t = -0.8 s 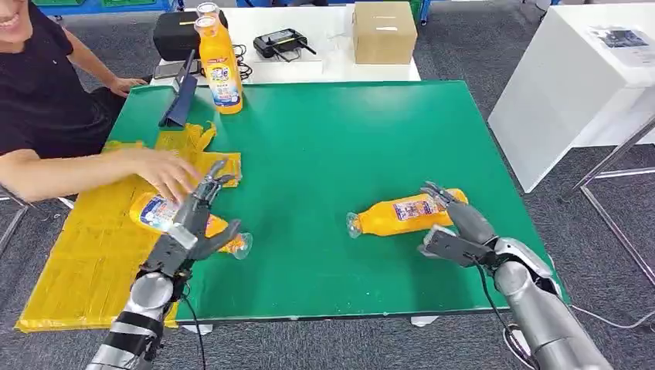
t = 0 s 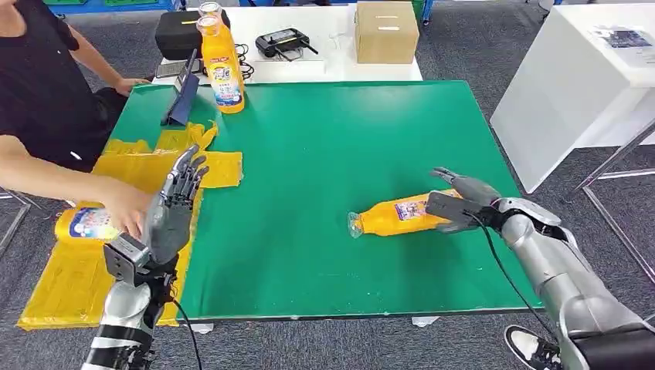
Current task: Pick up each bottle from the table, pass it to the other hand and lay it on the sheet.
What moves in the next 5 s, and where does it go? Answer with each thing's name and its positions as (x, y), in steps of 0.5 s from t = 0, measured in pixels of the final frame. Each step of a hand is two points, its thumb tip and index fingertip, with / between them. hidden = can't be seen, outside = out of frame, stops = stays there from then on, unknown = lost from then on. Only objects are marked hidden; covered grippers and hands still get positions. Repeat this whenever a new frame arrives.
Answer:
orange detergent bottle: (112, 227) (119, 225) (127, 223) (134, 222) (88, 216) (46, 173) (162, 101) (194, 91) (214, 85) stops
orange detergent bottle: (409, 214) (400, 222) (390, 230) (381, 238) (361, 200) (294, 199) (235, 219) (221, 233) (217, 244) (200, 248) (173, 242)
left robot hand: (196, 147)/(205, 157) (208, 134)/(216, 146) (220, 121)/(227, 134) (231, 108)/(238, 123) (225, 137)/(234, 149) (232, 210)/(223, 184) (249, 250)/(219, 196) (244, 264)/(220, 201) (241, 272)/(220, 207) (219, 268)/(210, 215) (203, 258)/(200, 209)
right robot hand: (435, 226)/(432, 172) (421, 235)/(420, 187) (406, 244)/(408, 203) (392, 253)/(396, 219) (358, 230)/(377, 197) (291, 244)/(312, 201) (242, 272)/(256, 218) (238, 282)/(243, 223) (257, 272)/(257, 205) (303, 230)/(304, 155) (316, 214)/(318, 137)
human hand on the left: (154, 210)/(149, 227) (160, 208)/(160, 224) (167, 206)/(170, 221) (174, 204)/(180, 219) (128, 197)/(134, 215) (55, 148)/(67, 163) (127, 67)/(137, 65) (161, 67)/(172, 69) (134, 58)/(145, 66) (36, 35)/(38, 37) (6, 17)/(2, 8)
human hand on the right: (131, 96)/(148, 84) (127, 99)/(143, 88) (123, 102)/(138, 92) (120, 104)/(132, 96) (123, 99)/(138, 90) (124, 95)/(142, 84) outside outside (123, 93)/(140, 83) stops

